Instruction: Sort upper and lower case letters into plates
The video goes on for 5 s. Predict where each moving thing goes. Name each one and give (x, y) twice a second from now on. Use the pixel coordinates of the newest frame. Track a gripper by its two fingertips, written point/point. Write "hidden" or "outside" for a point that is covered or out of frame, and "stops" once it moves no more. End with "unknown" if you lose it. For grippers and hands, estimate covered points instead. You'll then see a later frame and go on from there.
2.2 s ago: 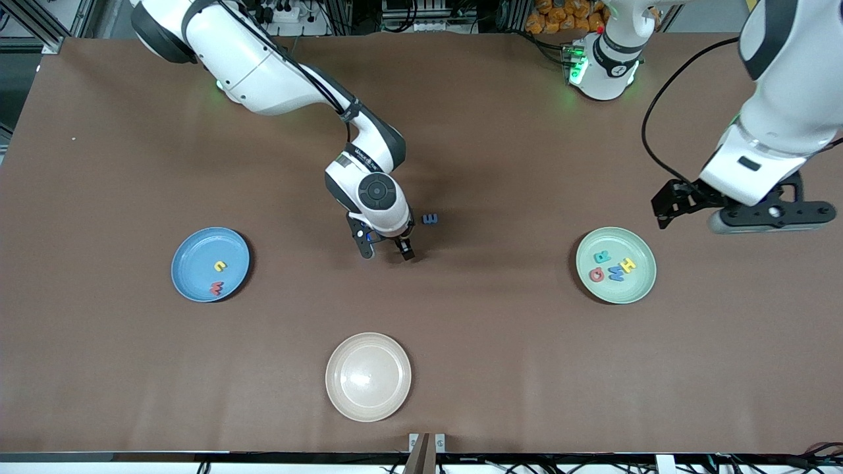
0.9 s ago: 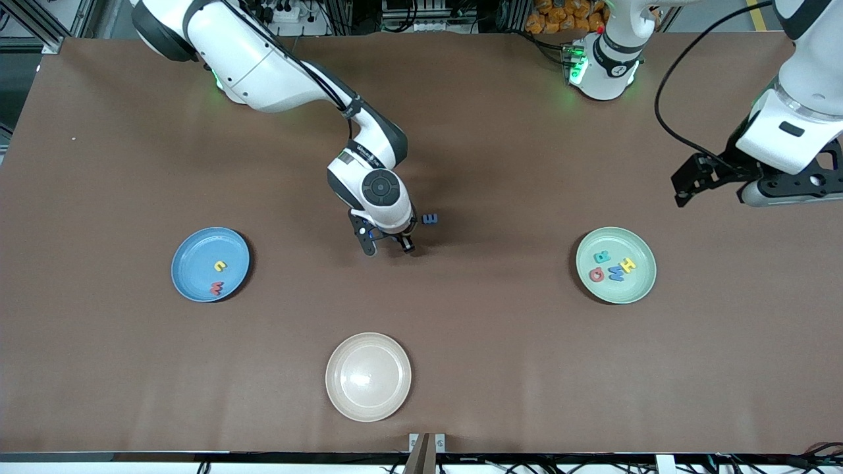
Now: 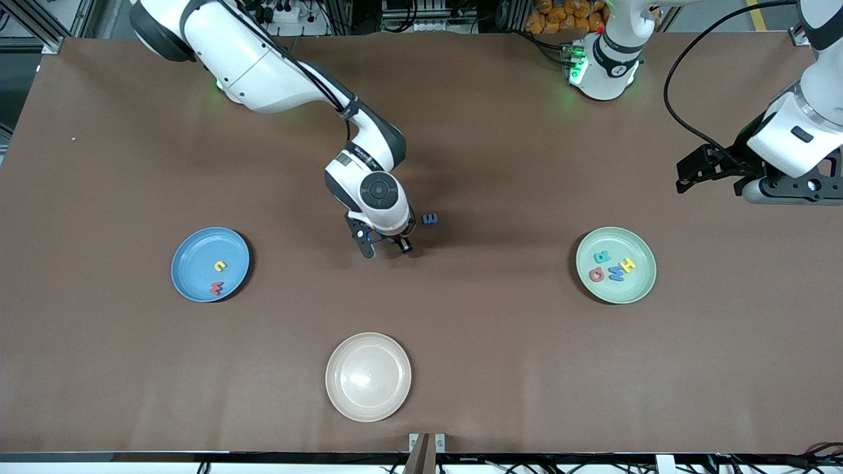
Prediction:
robot's right gripper: (395, 231)/(400, 240) (378, 231)/(384, 241) (306, 242)/(314, 252) (235, 258)/(244, 267) (200, 265)/(210, 272) (196, 267)/(205, 274) (195, 262)/(219, 282) (260, 259)/(284, 285) (337, 233)/(356, 265) (390, 219)/(398, 253) (418, 203)/(422, 236)

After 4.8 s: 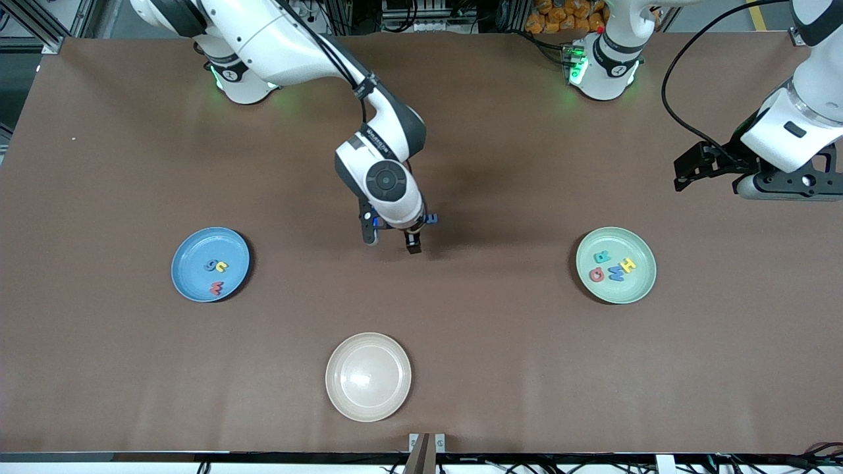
robot's right gripper: (410, 209)/(415, 243) (423, 202)/(426, 235) (425, 204)/(426, 236) (427, 199)/(430, 231) (428, 202)/(430, 231) (429, 207)/(430, 230) (429, 210)/(431, 229) (430, 213)/(431, 226) (430, 215)/(430, 225) (426, 217)/(428, 227) (377, 228)/(381, 239)

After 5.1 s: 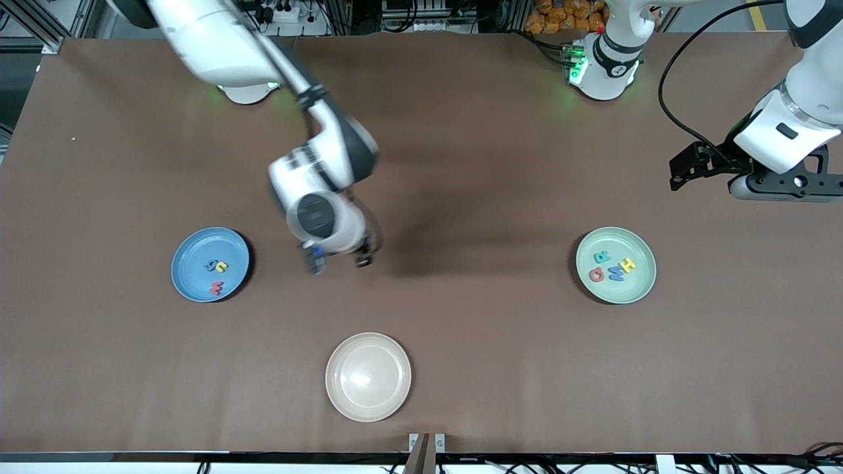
blue letter m: hidden (263, 269) (224, 273) stops
robot's left gripper: (674, 187)/(727, 189) (672, 187)/(725, 189) (666, 187)/(719, 190) (657, 186)/(709, 190) (655, 186)/(707, 190) (670, 187)/(724, 191) (708, 181)/(767, 184) (711, 174)/(770, 175) stops
robot's right gripper: (360, 234)/(364, 246) (258, 264)/(264, 275) (210, 267)/(217, 277) (201, 262)/(217, 285) (165, 259)/(190, 288) (113, 223)/(153, 240) (78, 199)/(130, 210) (80, 200)/(134, 202) (76, 191)/(130, 192) (74, 179)/(126, 188) (74, 176)/(126, 185)

